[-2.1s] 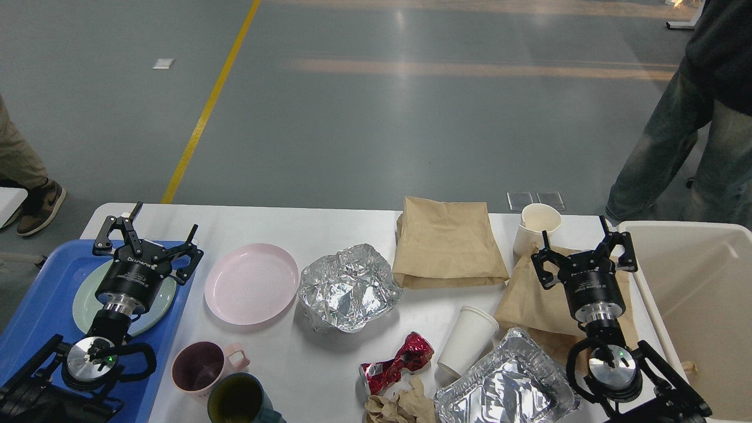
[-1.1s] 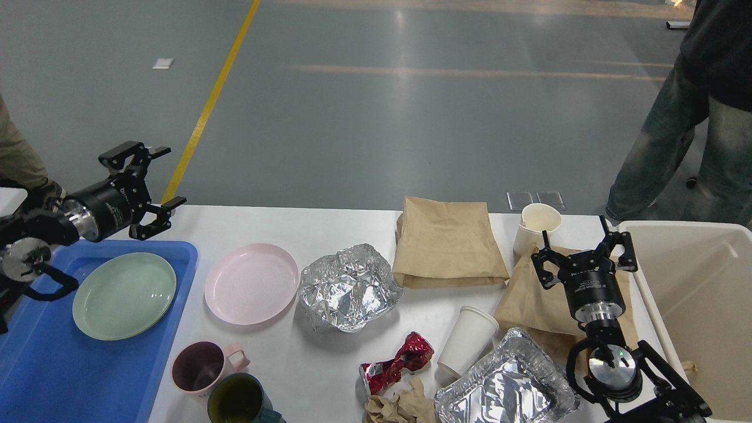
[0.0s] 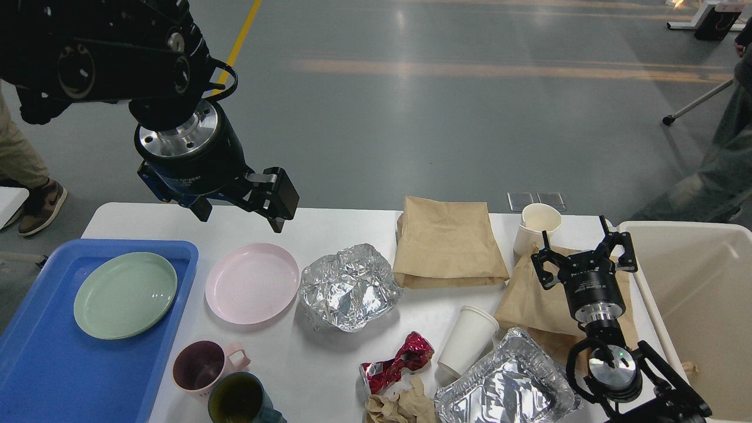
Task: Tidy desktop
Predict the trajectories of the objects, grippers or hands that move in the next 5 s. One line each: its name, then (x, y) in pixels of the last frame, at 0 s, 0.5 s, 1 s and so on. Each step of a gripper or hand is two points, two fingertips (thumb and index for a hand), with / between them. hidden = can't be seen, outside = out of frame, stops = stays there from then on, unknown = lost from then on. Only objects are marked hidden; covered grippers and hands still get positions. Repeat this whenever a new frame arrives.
pink HOME mug: (206, 369) (206, 369) (206, 369) (206, 369) (206, 369) (206, 369) (205, 369) (200, 363) (179, 308) (124, 277) (48, 309)
dark teal mug: (242, 404) (242, 404) (242, 404) (242, 404) (242, 404) (242, 404) (245, 408) (251, 417) stops
robot's left gripper: (277, 221)/(210, 210) (242, 231)/(170, 226) (239, 257)/(169, 258) (239, 312)/(174, 321) (200, 356)/(144, 372) (201, 373)/(162, 383) (194, 378)/(193, 379) (170, 379)/(170, 379) (157, 309)/(156, 309) (106, 279)/(105, 279) outside

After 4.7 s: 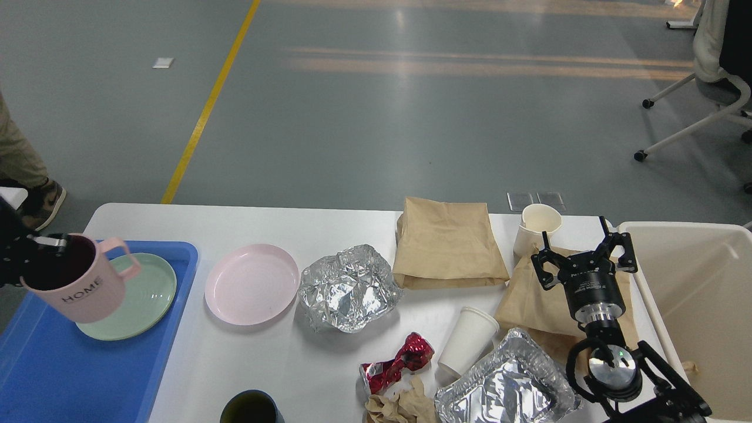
pink HOME mug: (79, 278) (18, 338) (13, 357) (14, 355) (11, 362) (9, 366) (13, 366) stops
robot's left gripper: (32, 296)/(31, 296) outside outside outside outside outside outside (95, 258)/(29, 273) (236, 256)/(168, 257) (234, 320)/(170, 321) (236, 396)/(184, 389)

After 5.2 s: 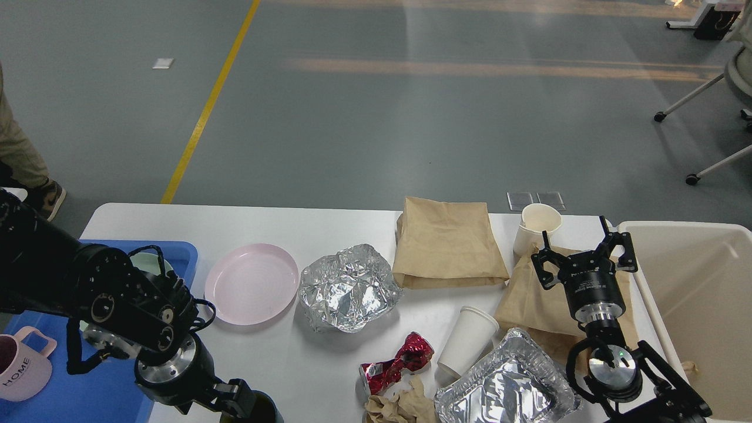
dark teal mug: (251, 417) (251, 417) (251, 415) (242, 391) (222, 343) (194, 340) (136, 351) (90, 363) (96, 373) stops
robot's left gripper: (239, 419)/(190, 409) (247, 420)/(215, 413) (234, 419)/(234, 419) (222, 405)/(222, 405) (200, 336)/(200, 336) (162, 318)/(162, 318) (78, 337)/(78, 337) (52, 371)/(52, 372) (64, 385)/(55, 387) (85, 371)/(28, 391) (101, 290)/(38, 306)

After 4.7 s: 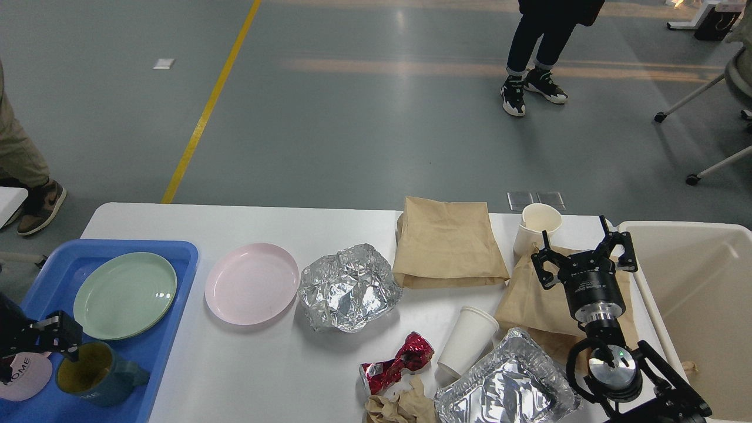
pink plate: (251, 283) (251, 283) (251, 283) (251, 283) (251, 283) (251, 283) (251, 283) (252, 283) (259, 289) (248, 269) (240, 226)
crumpled round foil container: (348, 288) (348, 288) (348, 288) (348, 288) (348, 288) (348, 288) (348, 288) (348, 288) (355, 291) (357, 298) (358, 302)
robot's left gripper: (69, 353)/(7, 371) (174, 251)/(111, 261) (259, 245)/(194, 254) (243, 242)/(195, 265) (225, 287)/(195, 324) (236, 296)/(217, 329) (232, 307)/(218, 331) (231, 316)/(225, 326) (232, 327)/(232, 327) (222, 325)/(222, 325) (193, 253)/(193, 253)

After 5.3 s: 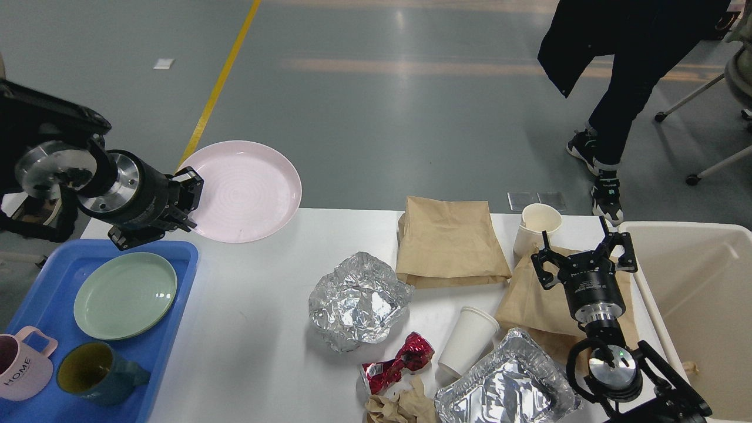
pink plate: (239, 192) (191, 190) (130, 243) (110, 283) (110, 282) (124, 293) stops
robot's left gripper: (187, 219)/(187, 219) (133, 232)/(133, 232) (87, 287)/(87, 287) (63, 323)/(63, 323) (72, 315)/(63, 327) (77, 297)/(44, 340) (119, 217)/(96, 262) (184, 139)/(215, 178) (169, 181)/(217, 201) (154, 184)/(205, 201) (165, 190)/(216, 204)

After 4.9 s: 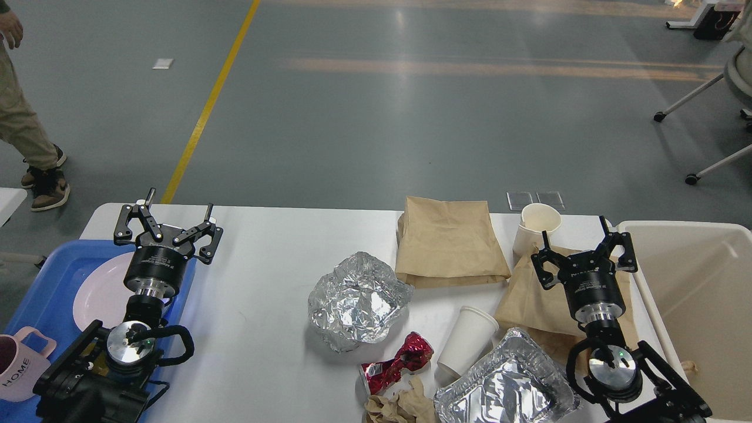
human hand on the left: (2, 39)/(12, 47) (25, 14)/(32, 23) (53, 21)/(61, 31) (51, 31)/(58, 40) (63, 39)/(71, 50) (105, 78)/(114, 88) (41, 117)/(48, 129) (105, 101)/(112, 112) (163, 82)/(169, 93) (176, 70)/(181, 81) (159, 65)/(163, 76)
robot's right gripper: (599, 216)/(548, 230) (599, 216)/(548, 230) (599, 216)/(548, 230) (599, 216)/(548, 230) (606, 195)/(553, 208) (642, 168)/(585, 182) (627, 183)/(575, 203) (619, 172)/(568, 194) (585, 149)/(552, 189) (561, 166)/(590, 200) (581, 222)/(648, 234)

